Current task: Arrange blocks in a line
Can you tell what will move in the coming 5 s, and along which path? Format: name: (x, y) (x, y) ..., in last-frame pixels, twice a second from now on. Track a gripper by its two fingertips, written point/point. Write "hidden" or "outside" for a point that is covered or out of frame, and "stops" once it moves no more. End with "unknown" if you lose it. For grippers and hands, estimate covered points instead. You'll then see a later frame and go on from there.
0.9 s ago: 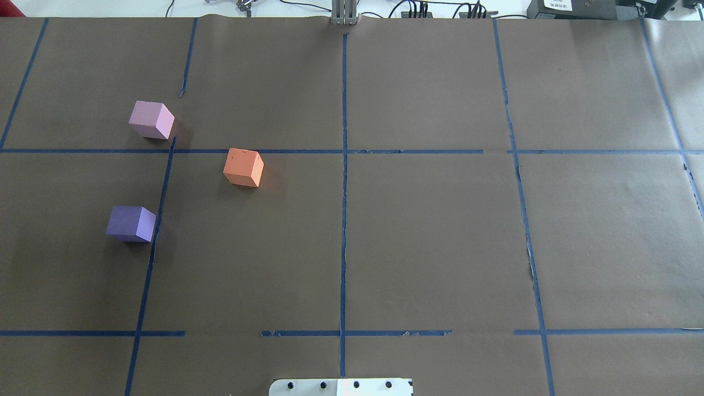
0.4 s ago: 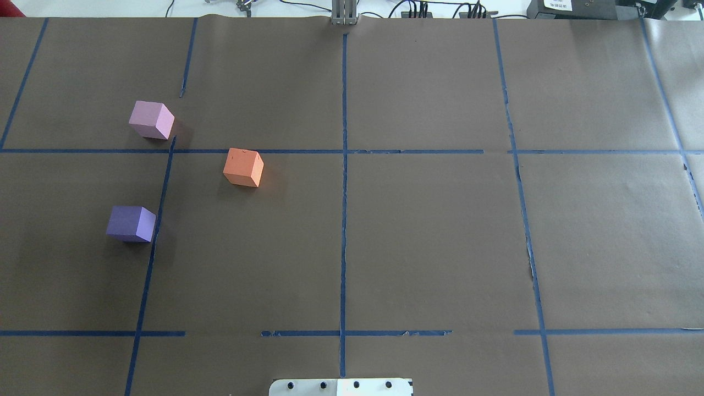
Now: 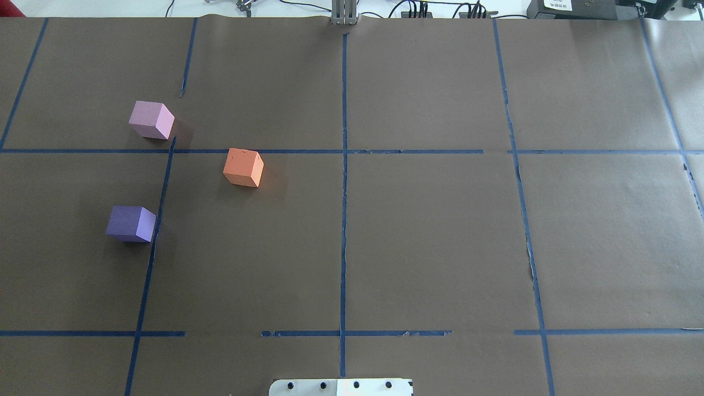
orange cube: (243, 167) (243, 167) (243, 167) (243, 167) (243, 167) (209, 165) (173, 163) (152, 163) (146, 166) (140, 169) (136, 171)
robot's left gripper: outside (96, 93)/(130, 102) (197, 125)/(235, 127) (225, 151)/(263, 150) (226, 165)/(264, 164) (232, 170)/(259, 170) (191, 166)/(215, 167) (132, 164)/(158, 165) (129, 167)/(154, 168) (117, 163)/(157, 164) (71, 125)/(114, 125)

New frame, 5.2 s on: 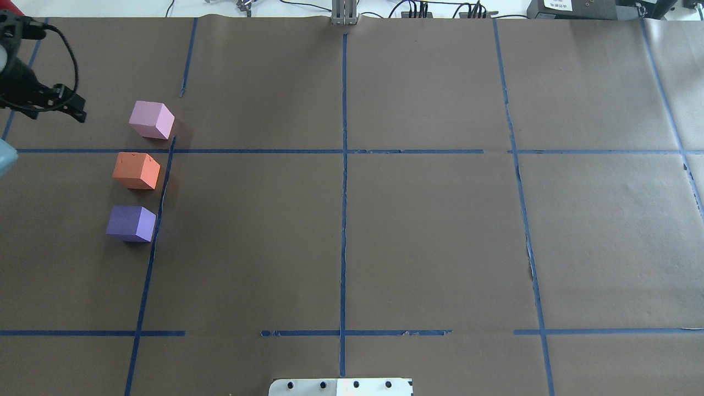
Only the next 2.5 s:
robot's left gripper: (33, 115)/(77, 119) outside outside outside stops

